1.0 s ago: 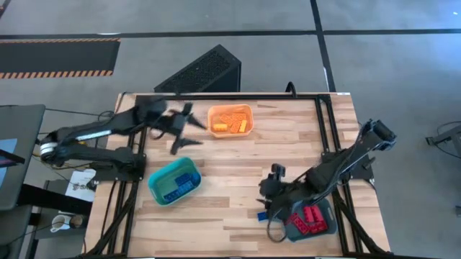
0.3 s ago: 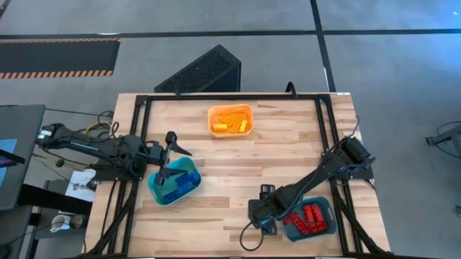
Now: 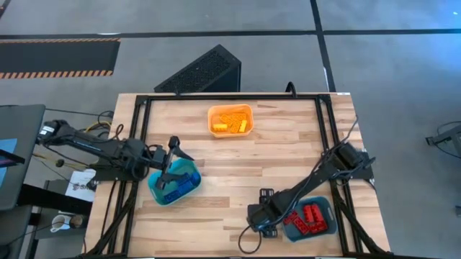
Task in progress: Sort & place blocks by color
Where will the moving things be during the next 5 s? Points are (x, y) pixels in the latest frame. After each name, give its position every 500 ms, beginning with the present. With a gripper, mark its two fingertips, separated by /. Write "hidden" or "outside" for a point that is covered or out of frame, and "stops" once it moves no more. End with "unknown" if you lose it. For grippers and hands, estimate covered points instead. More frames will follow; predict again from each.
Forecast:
blue block: hidden hidden (199, 168) (191, 168) (188, 170) (165, 185) stops
robot's left gripper: (194, 160)/(190, 176) (195, 165)/(191, 181) (182, 146)/(179, 163) (180, 144)/(177, 161) (180, 144)/(178, 161) (178, 144)/(176, 160) (175, 150)/(174, 152) (172, 152)/(172, 152) (178, 158)/(178, 158) (180, 162)/(180, 162) (180, 161)/(180, 161)
robot's right gripper: (264, 225)/(263, 208) (257, 213)/(257, 207) (195, 176)/(195, 170) (187, 172)/(187, 165) (185, 180)/(185, 164) (209, 165)/(208, 157) (261, 150)/(261, 148) (282, 150)/(282, 150) (282, 154)/(282, 154) (279, 154)/(279, 153) (279, 157)/(279, 156)

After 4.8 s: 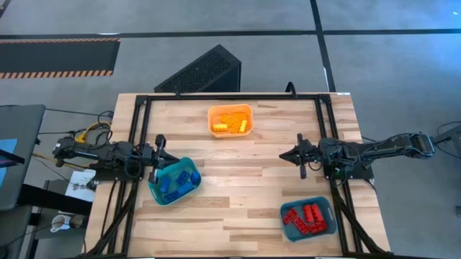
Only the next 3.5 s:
robot's right gripper: (279, 157)/(279, 155) (279, 157)/(279, 156) (279, 157)/(279, 156) (283, 157)/(282, 156) (288, 149)/(288, 147) stops

